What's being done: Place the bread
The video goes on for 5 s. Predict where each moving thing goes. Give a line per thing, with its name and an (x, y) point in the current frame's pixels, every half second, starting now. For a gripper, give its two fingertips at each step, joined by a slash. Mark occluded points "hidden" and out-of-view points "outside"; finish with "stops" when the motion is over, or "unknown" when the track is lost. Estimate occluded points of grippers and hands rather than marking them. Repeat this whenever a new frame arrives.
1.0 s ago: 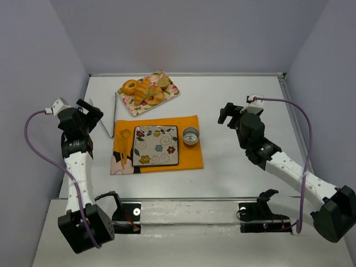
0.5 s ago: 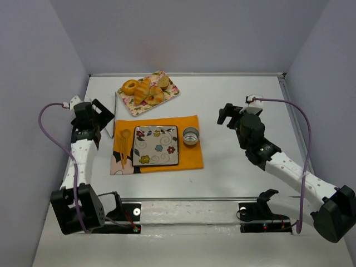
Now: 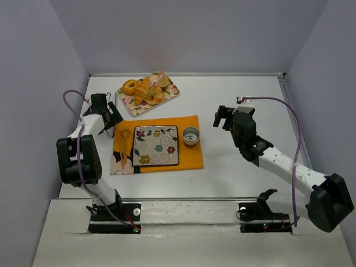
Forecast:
metal tongs: (107, 115) (107, 115) (107, 114) (106, 112) (105, 112) (105, 95) (123, 99) (134, 100) (135, 99) (135, 99) (130, 92)
croissant: (142, 91) (142, 91) (142, 91) (142, 91) (142, 91) (142, 91) (142, 91) (142, 91) (143, 91) (143, 90) (139, 79)
robot's left gripper: (103, 130)/(118, 121) (101, 128)/(117, 122) (99, 122)/(115, 118) (99, 118)/(114, 113) (103, 118)/(108, 116) (106, 102)/(112, 99) (129, 107)/(140, 104) (130, 103)/(141, 102) (128, 100)/(140, 101) (135, 103)/(138, 103) (133, 95)/(135, 95)

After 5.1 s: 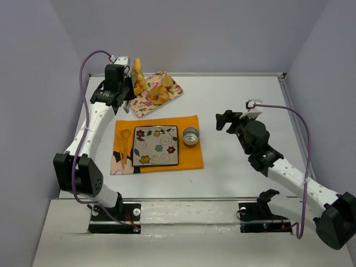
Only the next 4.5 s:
metal tongs: (130, 91) (138, 119) (144, 145) (142, 149) (131, 134) (117, 115) (103, 95) (103, 101) (103, 111) (103, 111)
croissant: (139, 77) (146, 106) (153, 135) (158, 141) (162, 141) stops
robot's left gripper: (131, 93)/(133, 92) (140, 122)/(143, 121) (142, 154)/(147, 152) (137, 156)/(150, 151) (136, 147)/(150, 142) (123, 110)/(137, 103) (95, 105)/(107, 100) (94, 109)/(109, 105) (89, 108)/(105, 101) (88, 120)/(102, 105)
robot's right gripper: (217, 114)/(236, 113) (218, 113)/(237, 113) (218, 113)/(237, 113) (218, 114)/(236, 113) (217, 114)/(236, 114) (220, 113)/(239, 113) (222, 113)/(242, 115) (221, 115)/(241, 117) (222, 115)/(241, 117) (225, 113)/(244, 116)

